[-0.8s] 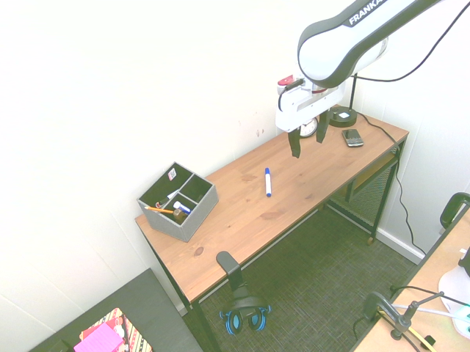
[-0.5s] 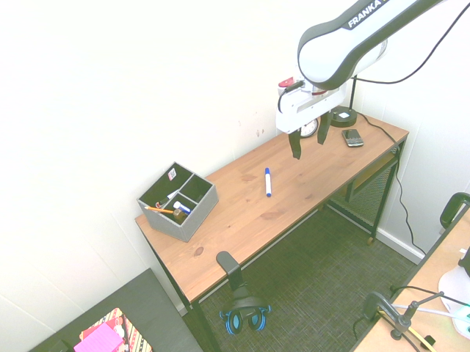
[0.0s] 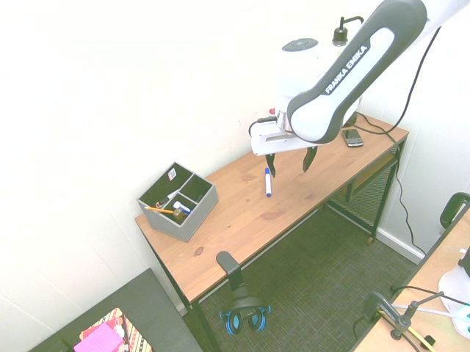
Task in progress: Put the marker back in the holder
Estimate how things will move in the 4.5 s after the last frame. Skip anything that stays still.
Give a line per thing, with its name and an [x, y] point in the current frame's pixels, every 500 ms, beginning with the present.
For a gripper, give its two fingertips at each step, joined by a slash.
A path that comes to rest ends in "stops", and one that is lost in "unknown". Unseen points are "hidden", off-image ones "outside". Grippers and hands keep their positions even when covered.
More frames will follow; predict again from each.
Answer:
white marker with blue cap: [268, 183] [268, 183] [268, 183] [268, 183] [268, 183] [257, 182] [219, 176] [200, 185] [199, 188] [200, 198]
robot gripper: [274, 177]/[305, 172] [268, 182]/[295, 179] [261, 187]/[285, 185] [256, 192]/[275, 191] [261, 192]/[271, 191] [254, 191]/[261, 191] [215, 181]/[221, 184] [194, 187]/[200, 190] [194, 190]/[200, 194] [189, 188]/[200, 195]

